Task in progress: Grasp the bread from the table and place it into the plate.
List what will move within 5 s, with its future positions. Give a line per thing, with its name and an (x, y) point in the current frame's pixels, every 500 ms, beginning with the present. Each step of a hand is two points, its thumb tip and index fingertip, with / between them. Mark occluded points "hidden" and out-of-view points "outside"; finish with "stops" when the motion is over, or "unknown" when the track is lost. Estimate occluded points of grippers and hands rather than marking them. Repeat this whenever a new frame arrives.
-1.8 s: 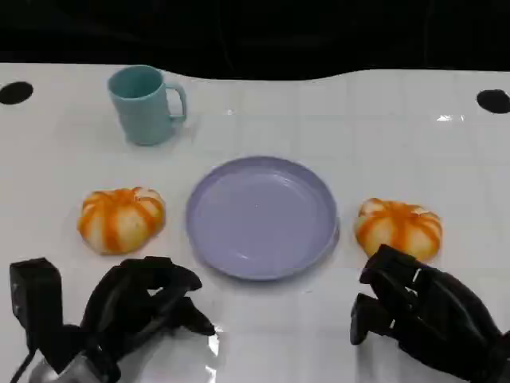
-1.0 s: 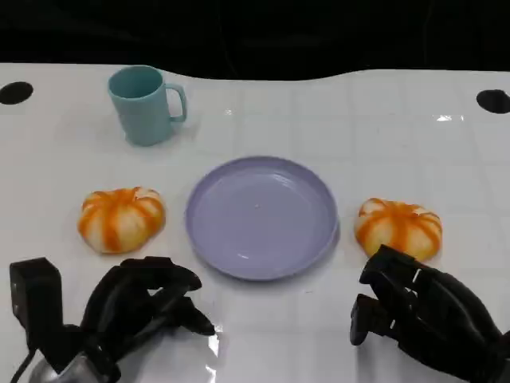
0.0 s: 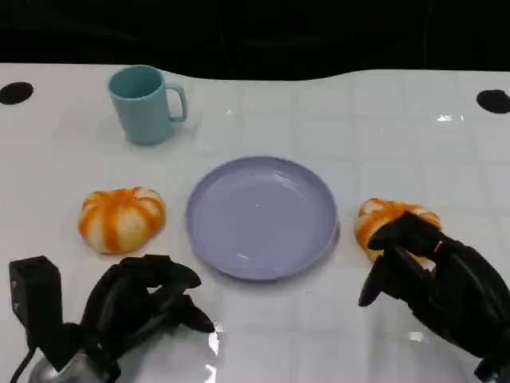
right robot hand: (387, 253)/(369, 246) (369, 265)/(352, 216) (380, 271)/(359, 211) (392, 276)/(366, 207) (403, 282)/(372, 202) (401, 267)/(373, 191) (400, 270)/(373, 196) (398, 278)/(373, 205) (391, 277)/(369, 207) (388, 271)/(367, 207) (388, 266)/(369, 209)

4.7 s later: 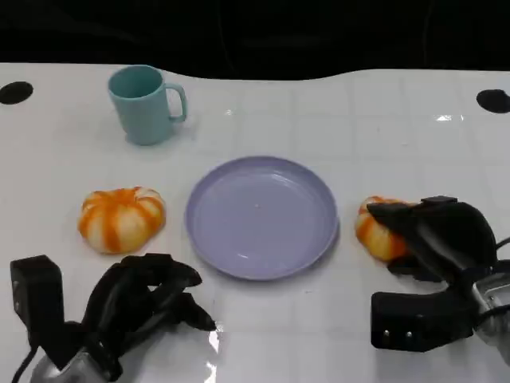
orange-striped bread roll: (398, 229) (400, 227) (401, 225) (389, 215) (356, 195) (326, 178) (305, 182) (284, 208) (263, 232) (260, 237) (260, 237)
left robot hand: (215, 329)/(201, 282) (215, 328)/(201, 281) (216, 328)/(201, 281) (216, 328)/(202, 281) (216, 328)/(202, 280) (217, 328)/(202, 280) (217, 329)/(203, 282) (218, 331)/(204, 284) (219, 333)/(205, 285) (223, 333)/(208, 286) (226, 334)/(211, 287)
right robot hand: (388, 267)/(367, 207) (389, 265)/(371, 210) (389, 263)/(374, 213) (378, 254)/(363, 208) (350, 234)/(329, 189) (323, 218)/(298, 174) (304, 221)/(274, 176) (289, 238)/(253, 185) (273, 236)/(245, 149) (286, 243)/(263, 173) (313, 257)/(295, 216)

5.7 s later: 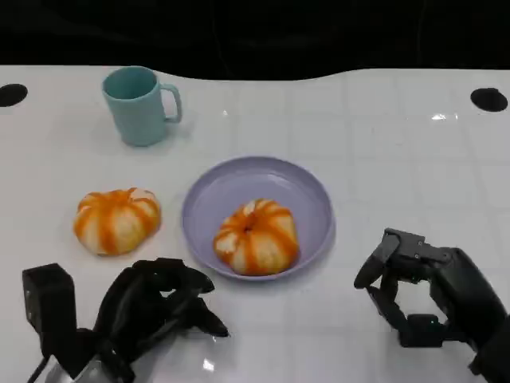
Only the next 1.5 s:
right robot hand: (369, 289)/(355, 285) (380, 297)/(371, 291) (386, 291)/(379, 287) (382, 296)/(376, 294)

